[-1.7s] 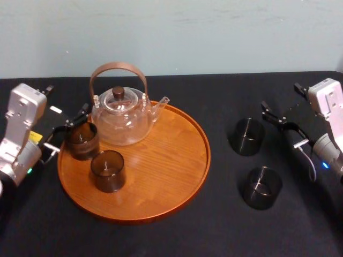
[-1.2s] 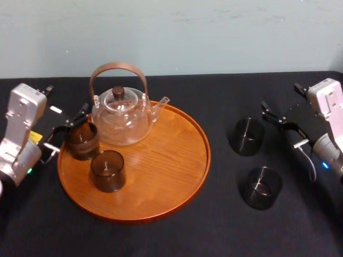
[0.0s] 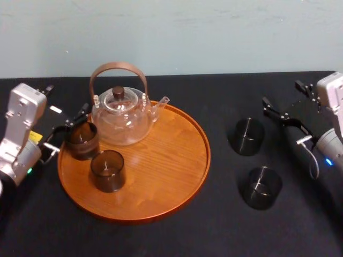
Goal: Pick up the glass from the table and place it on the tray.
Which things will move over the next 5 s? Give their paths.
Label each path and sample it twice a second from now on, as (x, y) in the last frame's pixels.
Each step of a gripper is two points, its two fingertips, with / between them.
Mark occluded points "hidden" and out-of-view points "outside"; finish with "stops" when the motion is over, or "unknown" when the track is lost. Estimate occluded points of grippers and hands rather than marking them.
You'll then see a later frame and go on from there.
robot's right gripper: (266, 98)/(296, 83) (268, 106)/(298, 93) (269, 135)/(296, 117) (271, 165)/(294, 143) (269, 178)/(289, 153) (262, 181)/(281, 154) (261, 189)/(281, 162) (264, 193)/(285, 167) (263, 195)/(283, 171) (258, 195)/(277, 171) (250, 192)/(269, 168)

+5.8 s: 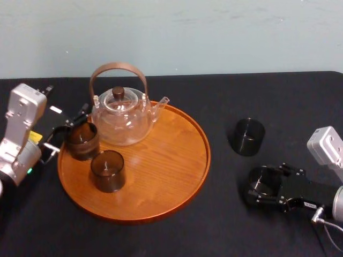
smoky brown glass: (263, 187) (258, 177) (248, 167) (217, 153) (185, 152) (167, 162) (162, 174) (163, 180) stops
robot's right gripper: (251, 191)/(269, 169) (251, 189)/(268, 167) (236, 171)/(252, 147) (203, 158)/(217, 132) (171, 160)/(184, 132) (155, 170)/(167, 142) (151, 182)/(163, 155) (153, 187)/(165, 160) (153, 188)/(166, 160) (153, 189)/(166, 159) (159, 191)/(171, 161)

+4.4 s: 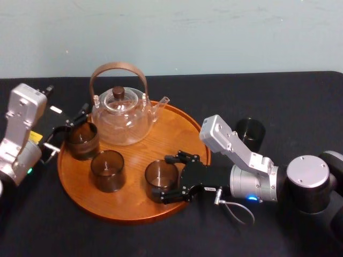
robot's right gripper: (153, 189)/(166, 159) (155, 190)/(168, 160) (179, 192)/(191, 161) (214, 176)/(230, 147) (249, 149)/(271, 128) (262, 143)/(287, 127) (257, 142)/(281, 128) (246, 141)/(269, 127) (238, 138)/(260, 123) (236, 137)/(258, 122) (237, 136)/(257, 123)

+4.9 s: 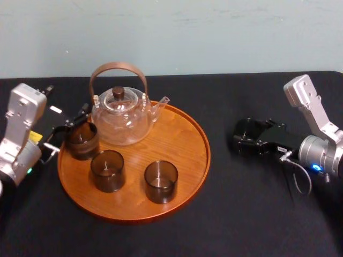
smoky brown glass: (248, 137) (248, 137) (237, 124) (207, 119) (196, 126) (184, 133) (180, 137) (179, 139) stops
robot's right gripper: (237, 136)/(257, 123) (237, 136)/(256, 122) (227, 126)/(245, 109) (196, 122)/(212, 102) (175, 129)/(190, 108) (170, 136)/(184, 116) (169, 142)/(184, 122) (169, 142)/(184, 122) (169, 143)/(185, 121) (172, 144)/(188, 122) (197, 148)/(212, 124)

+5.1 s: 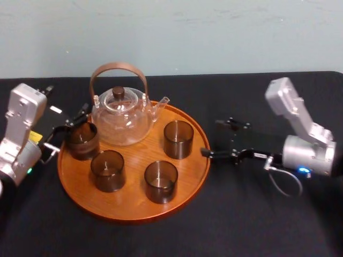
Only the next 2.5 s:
robot's right gripper: (202, 148)/(217, 124) (233, 127)/(255, 106) (249, 114)/(276, 100) (247, 117)/(274, 104) stops

